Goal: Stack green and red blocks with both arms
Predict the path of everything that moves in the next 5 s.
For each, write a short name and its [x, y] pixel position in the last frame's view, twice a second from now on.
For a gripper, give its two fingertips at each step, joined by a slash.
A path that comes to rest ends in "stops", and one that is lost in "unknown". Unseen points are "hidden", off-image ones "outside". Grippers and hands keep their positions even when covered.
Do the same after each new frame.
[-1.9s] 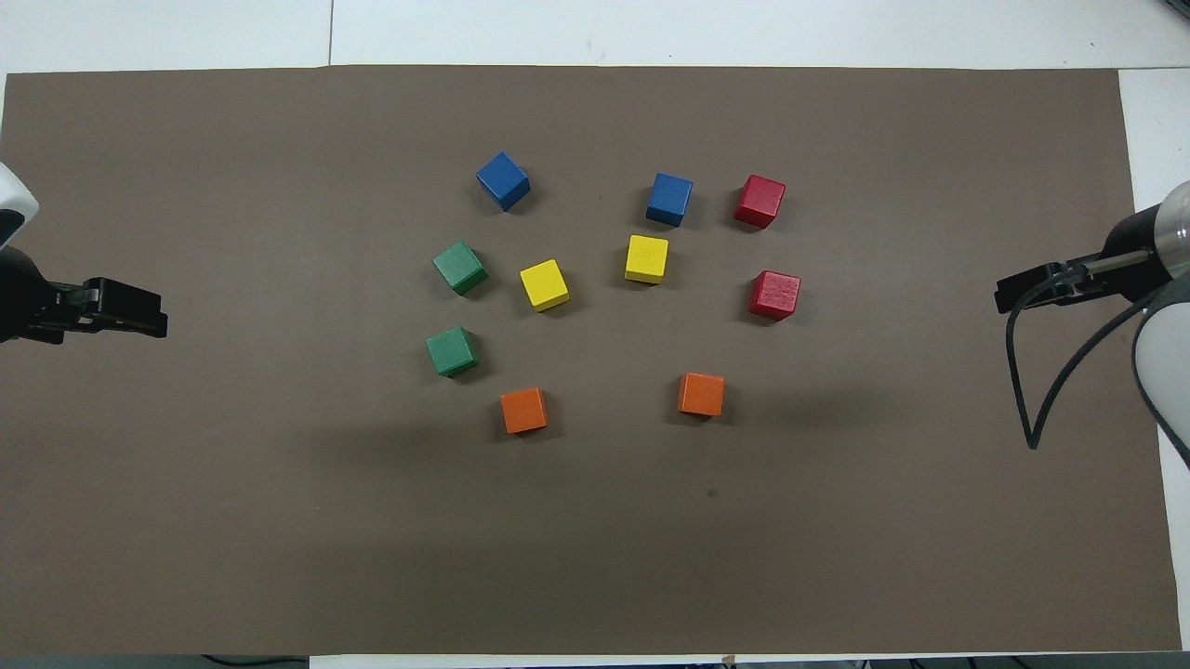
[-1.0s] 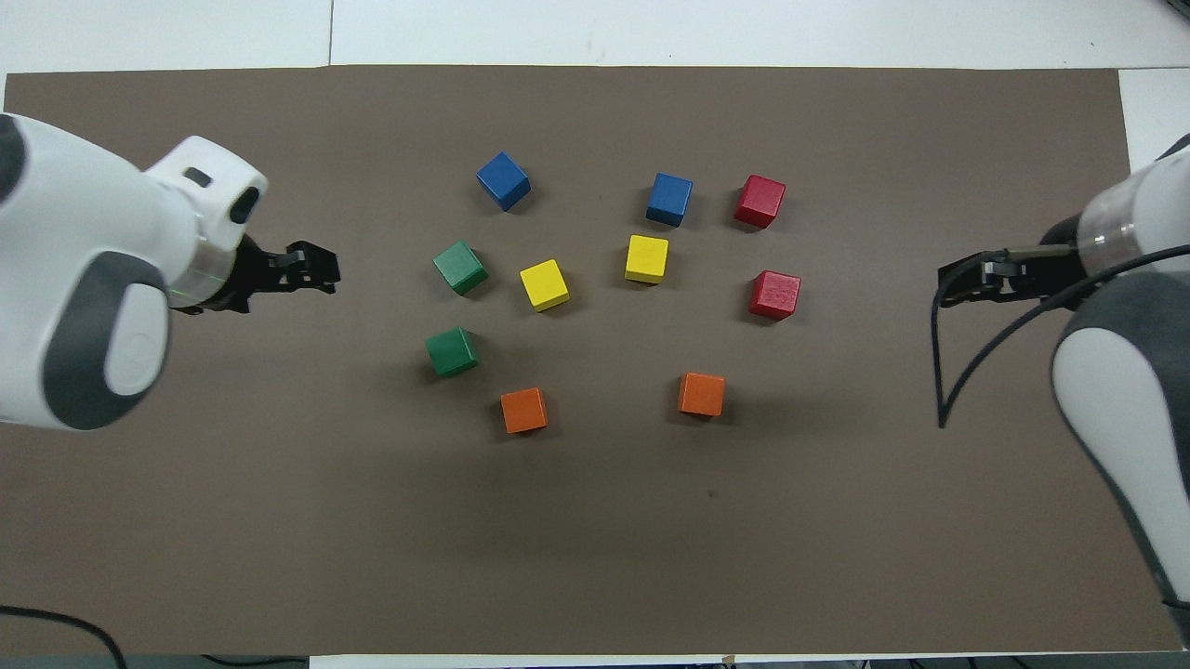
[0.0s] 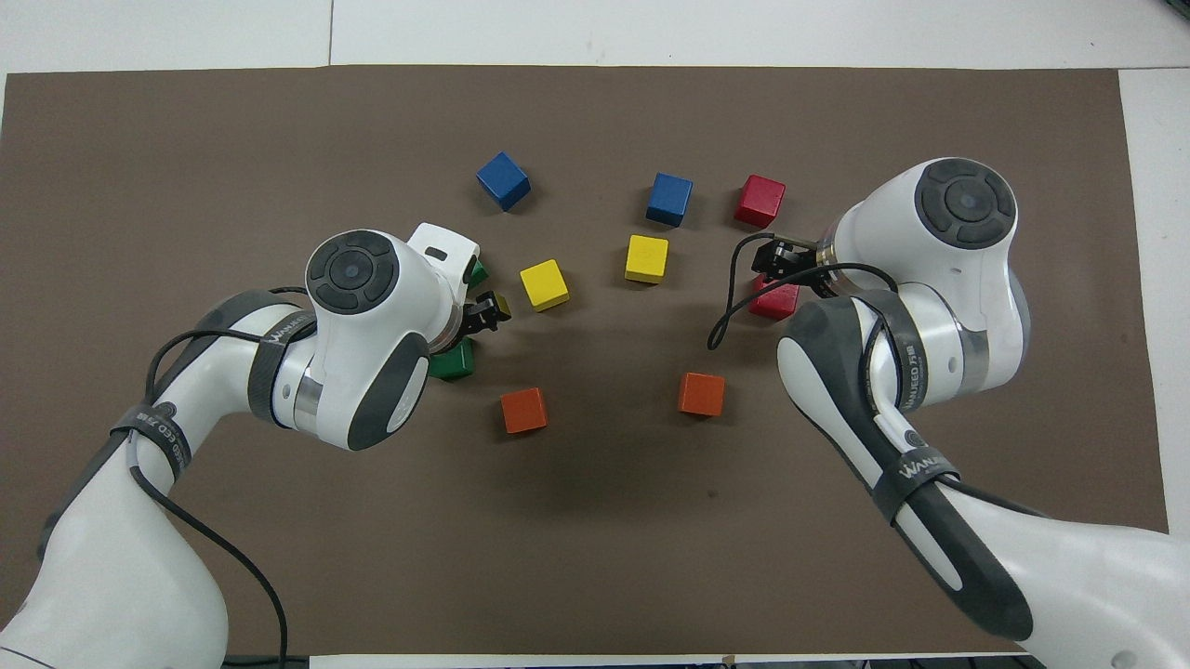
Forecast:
green block: [450, 357] [450, 357] [448, 357] [449, 359] [429, 360] [271, 319] [234, 304] [244, 298] stops
red block: [773, 295] [773, 295] [775, 295] [818, 284] [919, 278] [955, 290] stops
robot's left gripper: [488, 320]/[427, 346] [478, 312]/[414, 336] [471, 333]/[406, 351] [474, 339]/[411, 356] [455, 354]/[418, 364] [278, 310]/[237, 315] [266, 293]/[228, 298] [269, 291]/[227, 296] [283, 220]/[214, 245] [436, 209]/[377, 247] [462, 222]/[409, 262]
robot's right gripper: [832, 300]/[766, 276] [803, 317]/[741, 297] [786, 308]/[751, 296] [795, 302]/[760, 291] [939, 287]/[900, 283] [968, 304]/[930, 304] [973, 301]/[915, 302] [962, 256]/[892, 255] [846, 204]/[778, 188] [800, 195]/[737, 175] [784, 200]/[726, 180]

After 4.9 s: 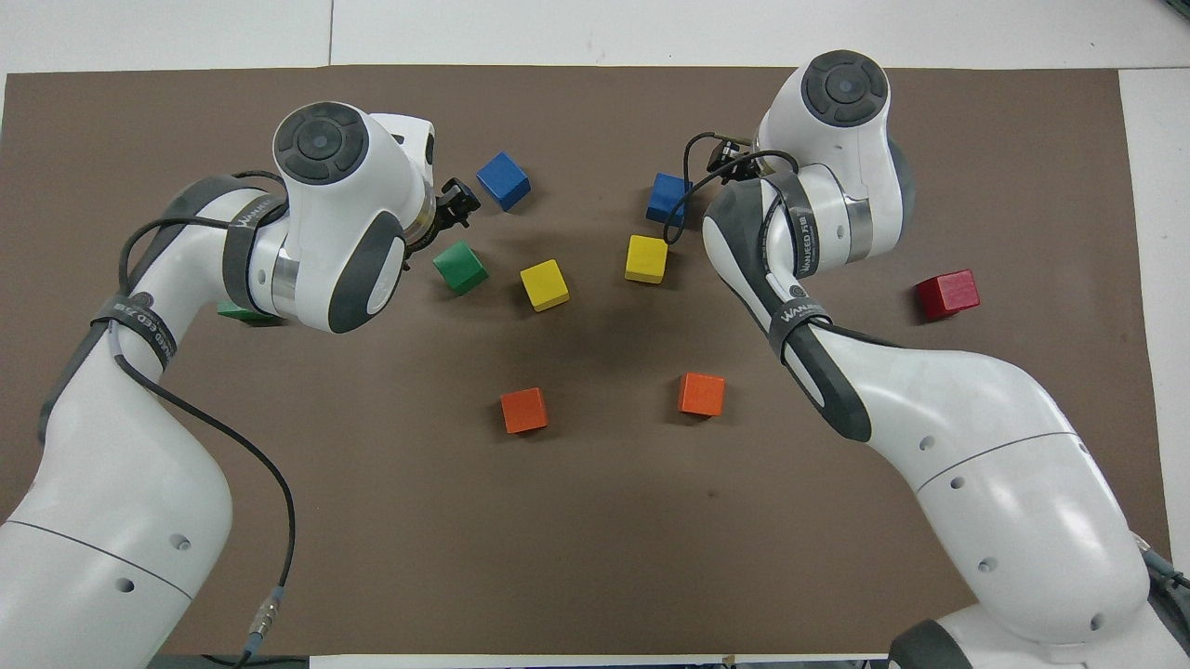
green block: [459, 268] [459, 268] [459, 268] [456, 271] [363, 271] [234, 282] [214, 295] stops
robot's left gripper: [456, 218]/[402, 258] [476, 238]/[423, 275] [478, 245]/[427, 281] [470, 255]/[439, 279] [402, 241]/[365, 261] [239, 282]/[194, 288] [238, 287]/[198, 289] [242, 286]/[202, 289] [250, 291]/[210, 294] [261, 297]/[204, 301] [238, 289]/[166, 294]
robot's right gripper: [787, 197]/[726, 177] [771, 204]/[737, 193] [838, 198]/[799, 193] [973, 272]/[933, 278] [978, 283]/[939, 292] [974, 279]/[936, 288] [975, 277]/[930, 288] [990, 270]/[923, 286] [1046, 240]/[970, 259] [1098, 269]/[1011, 294] [1116, 281]/[1028, 305]

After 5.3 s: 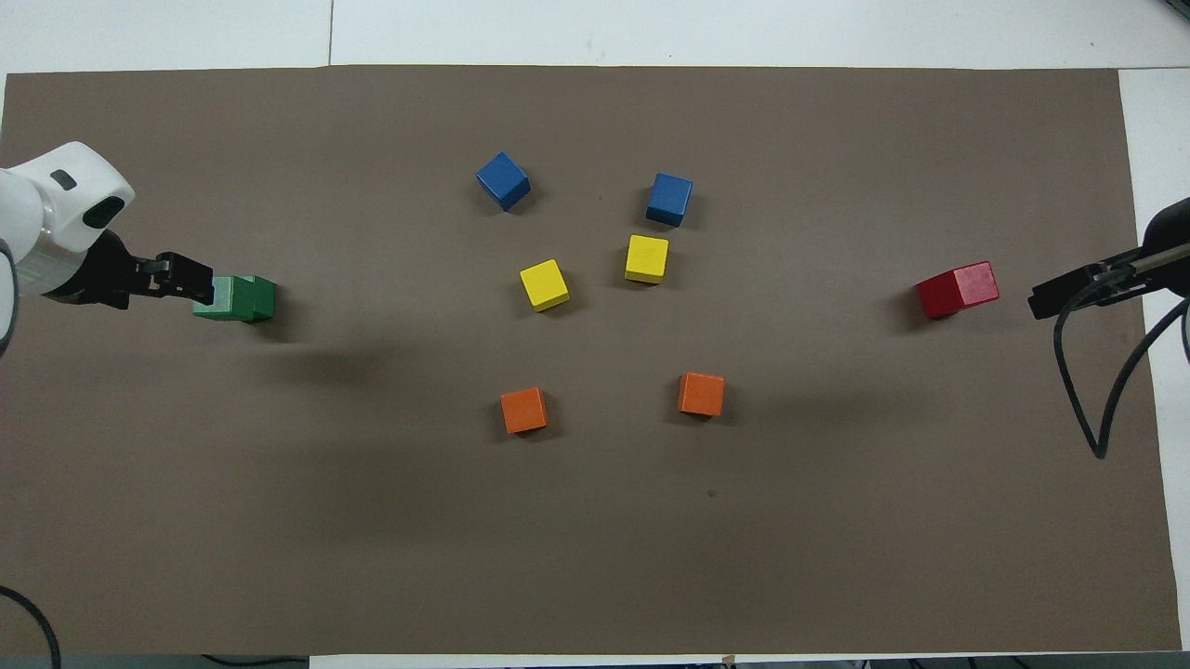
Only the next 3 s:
robot's left gripper: [187, 304]/[102, 309] [166, 324]/[77, 330] [169, 326]/[79, 333] [169, 336]/[79, 343] [179, 337]/[89, 346] [154, 327]/[58, 336] [156, 320]/[58, 328]

